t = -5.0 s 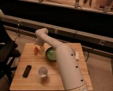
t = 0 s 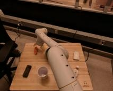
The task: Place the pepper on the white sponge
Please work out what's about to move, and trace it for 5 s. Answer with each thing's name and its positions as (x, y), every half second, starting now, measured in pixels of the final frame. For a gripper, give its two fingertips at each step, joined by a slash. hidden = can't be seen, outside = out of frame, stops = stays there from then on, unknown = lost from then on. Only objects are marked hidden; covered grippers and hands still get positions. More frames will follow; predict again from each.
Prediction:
robot's right gripper: (43, 52)/(35, 48) (44, 52)/(35, 48) (44, 53)/(35, 48) (43, 52)/(36, 48) (43, 52)/(37, 49) (41, 52)/(36, 49) (41, 52)/(32, 48) (40, 53)/(32, 50) (38, 53)/(34, 52) (37, 52)/(36, 52) (37, 52)/(36, 52)

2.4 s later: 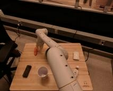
red pepper: (36, 51) (36, 51) (35, 51) (35, 51) (35, 51) (35, 51) (36, 51) (36, 51) (37, 51) (38, 50) (39, 50)
robot's right gripper: (42, 52)/(37, 49) (41, 52)/(32, 48) (40, 53)/(31, 50) (39, 54)/(34, 52) (36, 52)/(36, 52) (37, 52)/(36, 52) (35, 51)/(35, 51) (34, 50)/(34, 49) (34, 49)/(33, 49) (35, 50)/(34, 50) (38, 50)/(37, 50)

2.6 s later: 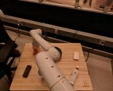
red pepper: (35, 51) (36, 51) (36, 51) (37, 51) (38, 50) (39, 50) (40, 50) (40, 50) (41, 50) (42, 49) (43, 49)
robot's right gripper: (37, 52)/(36, 52) (35, 50)/(34, 50) (34, 49)/(33, 49) (34, 49)/(33, 49) (35, 50)/(34, 50) (39, 50)/(38, 50) (40, 50)/(39, 49) (44, 49)/(43, 49) (42, 49)/(41, 49) (43, 49)/(42, 49) (44, 49)/(44, 49)

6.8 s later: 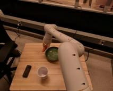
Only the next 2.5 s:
red pepper: (45, 49) (47, 47) (50, 47) (53, 47) (56, 47) (59, 47)
robot's right gripper: (46, 49)/(45, 49) (49, 48)/(48, 47) (52, 48)/(52, 47) (55, 48)/(54, 48) (58, 48)/(58, 47) (61, 48)/(61, 48)

